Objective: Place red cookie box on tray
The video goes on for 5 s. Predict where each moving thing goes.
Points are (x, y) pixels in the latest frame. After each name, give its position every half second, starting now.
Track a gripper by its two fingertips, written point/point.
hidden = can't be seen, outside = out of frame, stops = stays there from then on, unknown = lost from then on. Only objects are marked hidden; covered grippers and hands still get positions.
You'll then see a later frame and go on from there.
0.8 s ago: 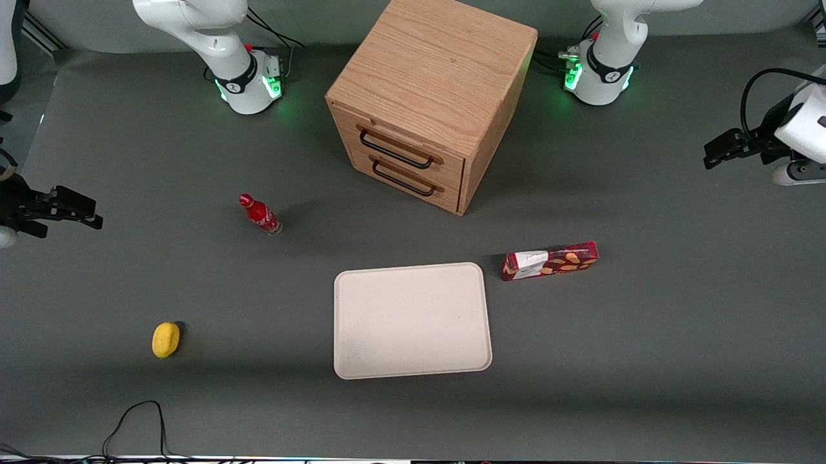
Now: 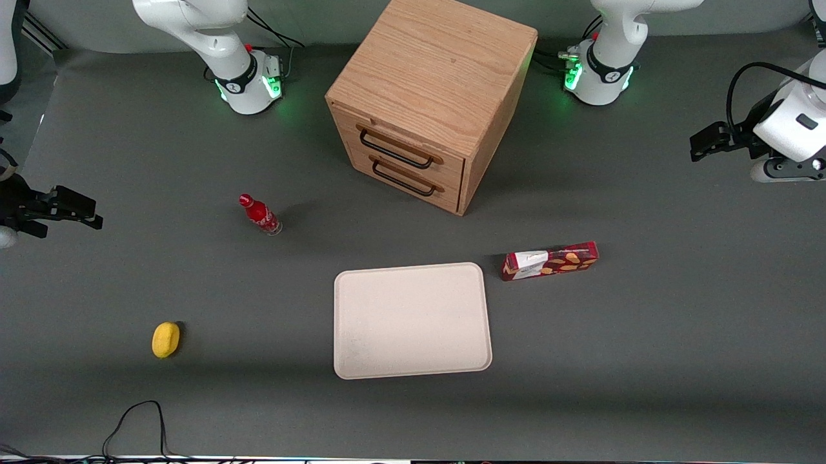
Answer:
red cookie box: (550, 262) (550, 262) (550, 262) (550, 262) (550, 262) (550, 262) (550, 262) (550, 262) (559, 256) (573, 235) (550, 237)
gripper: (695, 157)/(749, 154) (647, 138)/(701, 142) (566, 112)/(614, 132) (575, 147)/(611, 181) (575, 205)/(595, 240) (550, 224)/(564, 256) (542, 243)/(552, 270) (550, 259)/(551, 263) (560, 255)/(561, 259) (602, 208)/(604, 212) (596, 198)/(600, 202)

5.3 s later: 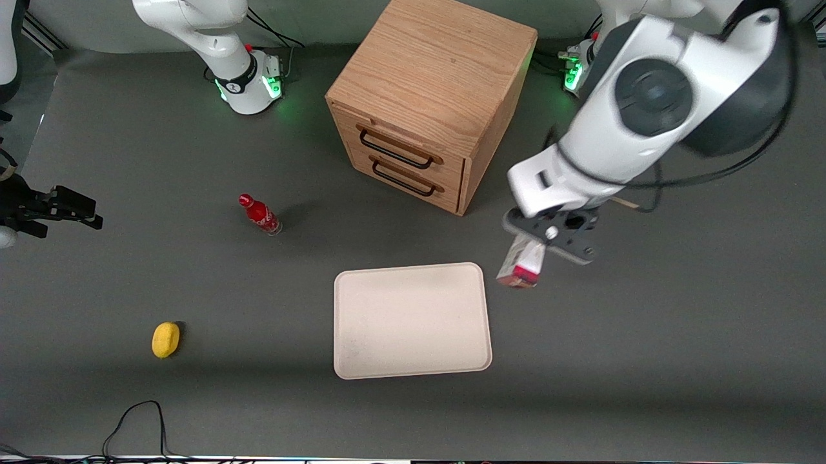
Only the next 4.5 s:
red cookie box: (538, 238) (477, 284) (470, 311) (471, 321) (472, 323) (472, 324) (472, 324) (462, 324) (450, 324) (445, 324)
gripper: (537, 221)/(542, 223) (465, 279)/(470, 279) (464, 304)/(467, 304) (464, 315)/(468, 314) (462, 319)/(486, 316) (456, 319)/(493, 315) (457, 319)/(494, 314) (469, 313)/(509, 307) (493, 292)/(538, 290) (574, 248)/(623, 247)

